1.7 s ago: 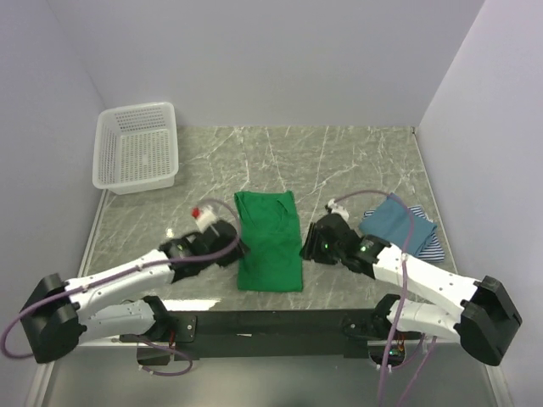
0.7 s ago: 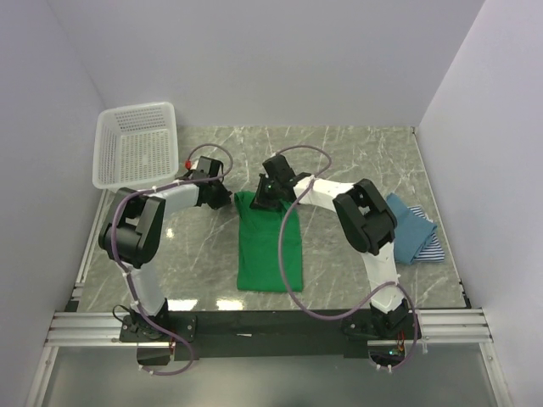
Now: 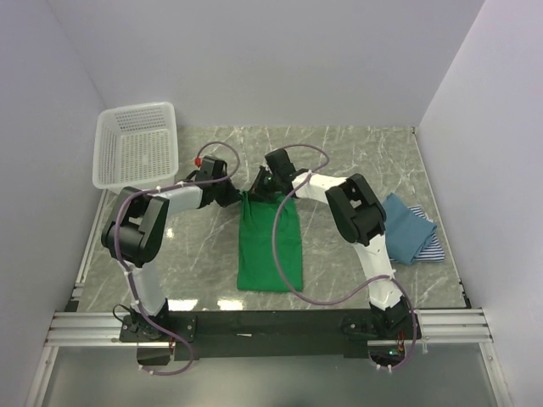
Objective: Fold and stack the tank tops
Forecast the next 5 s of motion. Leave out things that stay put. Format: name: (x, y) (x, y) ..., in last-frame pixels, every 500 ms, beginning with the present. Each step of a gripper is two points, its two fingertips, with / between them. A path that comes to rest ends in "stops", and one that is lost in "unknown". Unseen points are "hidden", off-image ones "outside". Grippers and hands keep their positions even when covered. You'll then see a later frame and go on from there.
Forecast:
robot's left gripper: (242, 198)/(242, 198) (248, 199)/(248, 199) (249, 198)/(250, 198) (254, 192)/(255, 191) (252, 180)/(259, 175) (229, 243)/(238, 238) (222, 271)/(231, 265) (229, 276)/(238, 270) (235, 278)/(239, 276) (237, 283)/(237, 283) (241, 283)/(241, 283)
robot's right gripper: (246, 197)/(246, 197) (248, 194)/(248, 194) (256, 180)/(256, 180) (277, 176)/(277, 176) (302, 220)/(302, 220) (297, 264)/(303, 265) (292, 280)/(300, 283) (289, 283)/(297, 287) (290, 285)/(292, 285) (293, 291)/(293, 291) (296, 290)/(296, 290)

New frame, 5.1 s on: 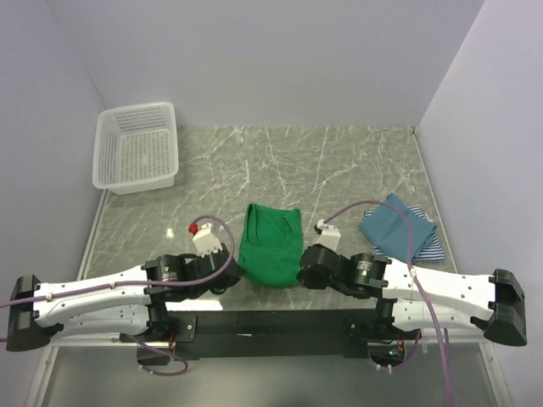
green tank top: (271, 246) (271, 231) (270, 222) (269, 220) (269, 221) (269, 221) (269, 221) (269, 221) (269, 221) (269, 217) (271, 216)
robot's left gripper: (243, 271)/(243, 271) (243, 216)/(243, 216) (238, 186)/(248, 181) (243, 196)/(251, 192) (238, 215)/(244, 213) stops
robot's right gripper: (299, 276)/(299, 276) (304, 233)/(304, 233) (301, 202)/(313, 206) (294, 220)/(306, 224) (286, 229)/(287, 229) (291, 235)/(301, 239) (293, 233)/(308, 240) (290, 244)/(301, 257) (282, 237)/(289, 252) (286, 225)/(293, 238) (295, 228)/(296, 230)

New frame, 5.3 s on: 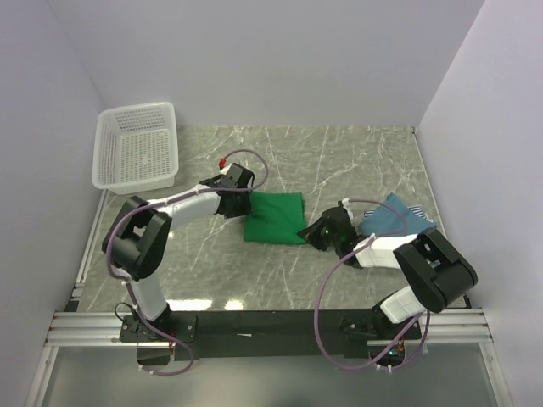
green tank top: (275, 218) (272, 225) (272, 225) (272, 225) (272, 225) (272, 225) (273, 225) (282, 227) (308, 230) (334, 229) (362, 228)
robot's left gripper: (237, 215)/(248, 212) (255, 220)/(265, 219) (256, 225)/(265, 225) (258, 225)/(266, 225) (258, 225)/(266, 225) (258, 225)/(266, 225) (258, 225)/(266, 225) (258, 217)/(269, 216) (250, 189)/(262, 188) (247, 201)/(260, 200) (247, 201)/(259, 200)
robot's right gripper: (300, 235)/(300, 235) (296, 241)/(310, 249) (299, 227)/(312, 234) (295, 226)/(306, 234) (299, 232)/(311, 240) (292, 225)/(305, 234) (284, 221)/(296, 228) (297, 228)/(297, 228) (333, 227)/(333, 227) (357, 219)/(357, 219) (373, 212)/(374, 212)

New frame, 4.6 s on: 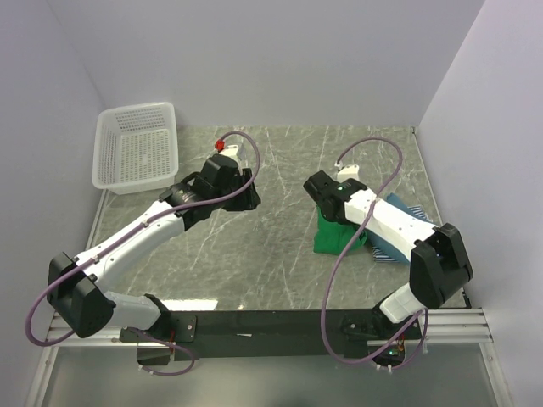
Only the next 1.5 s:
green tank top: (340, 229) (370, 227) (376, 235) (378, 237)
robot's right gripper: (360, 218)/(361, 218) (379, 210)/(380, 210) (400, 224)/(405, 225) (393, 218)/(416, 230)

